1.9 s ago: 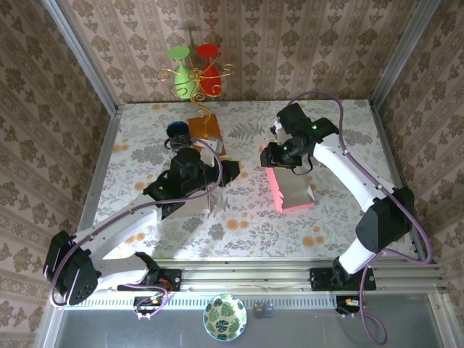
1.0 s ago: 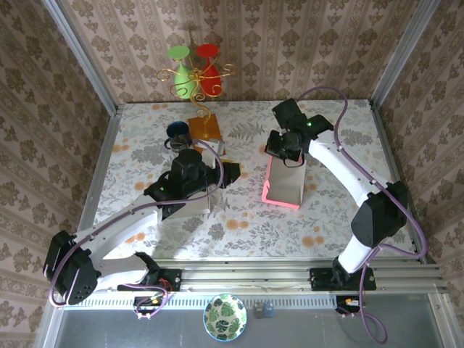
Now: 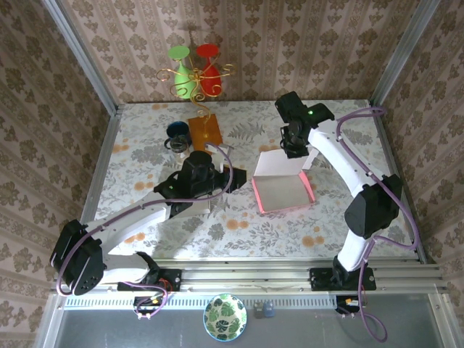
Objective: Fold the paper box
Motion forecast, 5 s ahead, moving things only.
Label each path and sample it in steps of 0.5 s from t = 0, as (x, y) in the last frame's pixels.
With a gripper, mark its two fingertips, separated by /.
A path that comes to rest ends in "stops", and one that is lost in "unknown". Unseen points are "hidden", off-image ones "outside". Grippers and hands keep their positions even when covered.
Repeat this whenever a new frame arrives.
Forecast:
pink paper box: (283, 181) (283, 181) (283, 181) (283, 181) (284, 179) (282, 179) (268, 181) (253, 183) (250, 183) stops
robot's left gripper: (238, 170)/(247, 173) (240, 174)/(250, 177) (239, 168)/(249, 170) (245, 168)/(253, 170) (250, 168)/(253, 169) (252, 168)/(252, 168) (236, 165)/(236, 165) (220, 167)/(220, 168) (217, 166)/(217, 166) stops
robot's right gripper: (290, 148)/(291, 149) (296, 127)/(301, 136) (311, 155)/(325, 153) (309, 154)/(320, 151) (309, 150)/(318, 148) (310, 145)/(319, 144) (303, 147)/(312, 144) (289, 162)/(299, 155) (280, 166)/(288, 160) (279, 166)/(283, 162) (276, 164)/(282, 160)

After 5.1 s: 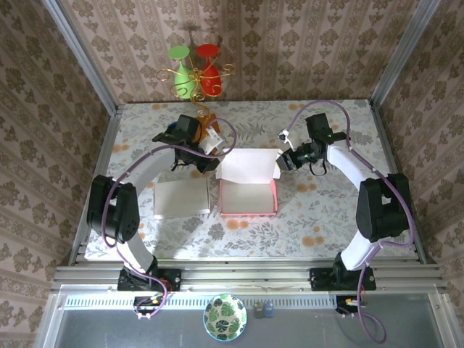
pink paper box: (248, 182) (249, 179) (255, 171) (263, 162) (268, 153) (268, 154) (271, 157) (274, 161) (276, 162) stops
robot's left gripper: (218, 164)/(218, 164) (219, 163)/(219, 163) (229, 150)/(229, 150) (238, 141)/(238, 141) (242, 138)/(243, 138) (244, 142)/(244, 142) (245, 147)/(245, 147) (249, 152)/(249, 152) stops
robot's right gripper: (276, 163)/(280, 161) (277, 162)/(278, 162) (285, 148)/(286, 147) (290, 142)/(291, 142) (292, 133)/(292, 133) (293, 142)/(294, 142) (291, 145)/(296, 145) (294, 150)/(304, 158) (289, 141)/(291, 156) (281, 142)/(281, 152) (280, 148)/(280, 149)

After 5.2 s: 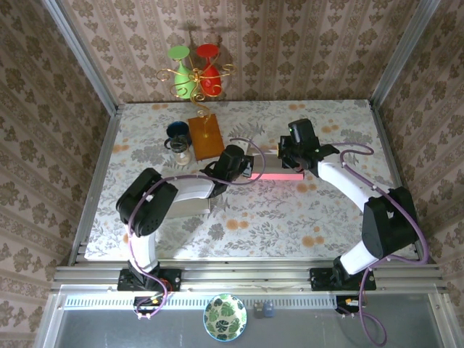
robot's left gripper: (247, 156)/(251, 157) (240, 163)/(248, 165) (232, 157)/(240, 156) (246, 160)/(254, 156) (249, 165)/(255, 162) (251, 167)/(254, 165) (243, 176)/(250, 173) (244, 171)/(251, 169) stops
robot's right gripper: (279, 149)/(279, 150) (280, 158)/(280, 159) (280, 163)/(280, 163) (280, 164)/(280, 164) (280, 164)/(280, 165) (280, 167)/(280, 168) (281, 174)/(281, 174) (281, 177)/(284, 187) (304, 160)/(314, 174) (300, 164)/(310, 171) (300, 170)/(303, 172)

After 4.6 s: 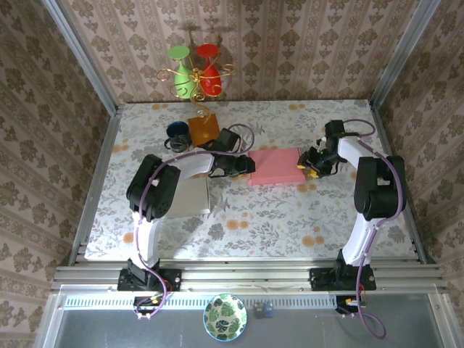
robot's left gripper: (247, 172)/(253, 170) (248, 171)/(254, 170) (248, 171)/(252, 171) (248, 172)/(252, 171) (242, 163)/(249, 162) (247, 164)/(254, 163) (249, 168)/(254, 167) (250, 168)/(253, 168) (249, 168)/(250, 167) (247, 168)/(248, 168) (245, 167)/(245, 167)
robot's right gripper: (300, 166)/(308, 173) (300, 171)/(303, 173) (299, 171)/(303, 173) (299, 171)/(304, 174) (299, 173)/(303, 175) (299, 173)/(303, 175) (297, 171)/(305, 175) (297, 167)/(305, 174) (294, 165)/(303, 172) (292, 163)/(301, 172) (287, 158)/(293, 166)

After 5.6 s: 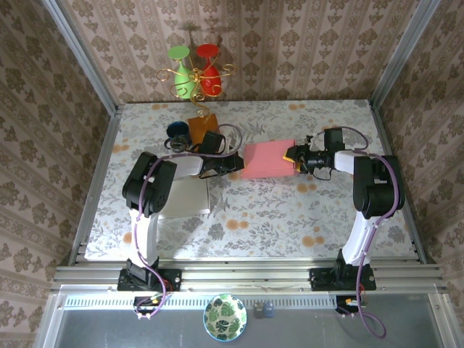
pink paper box: (269, 159) (270, 156) (270, 160) (268, 172) (267, 180) (266, 182) (269, 183) stops
robot's left gripper: (244, 167)/(244, 167) (241, 167)/(247, 167) (245, 158)/(253, 169) (240, 167)/(245, 185) (242, 175)/(245, 194) (240, 178)/(242, 195) (243, 179)/(245, 191) (247, 179)/(248, 187) stops
robot's right gripper: (282, 156)/(287, 163) (282, 155)/(285, 161) (283, 154)/(285, 160) (285, 168)/(287, 176) (284, 175)/(286, 183) (283, 179)/(284, 186) (282, 179)/(284, 189) (288, 169)/(290, 184) (312, 161)/(314, 173) (288, 172)/(290, 183) (286, 170)/(287, 178)

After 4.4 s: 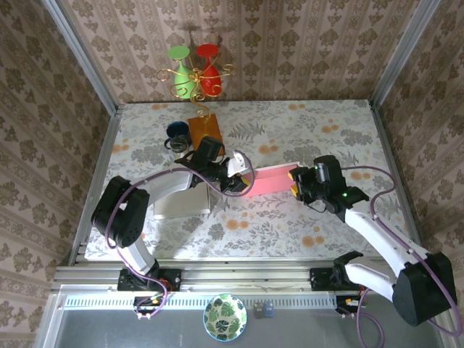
pink paper box: (270, 180) (270, 181) (270, 181) (267, 181) (265, 183) (264, 185) stops
robot's right gripper: (290, 174)/(292, 185) (285, 170)/(287, 179) (286, 173)/(287, 178) (284, 166)/(288, 176) (297, 158)/(305, 161) (291, 170)/(299, 169) (291, 171)/(297, 170) (291, 170)/(295, 170) stops

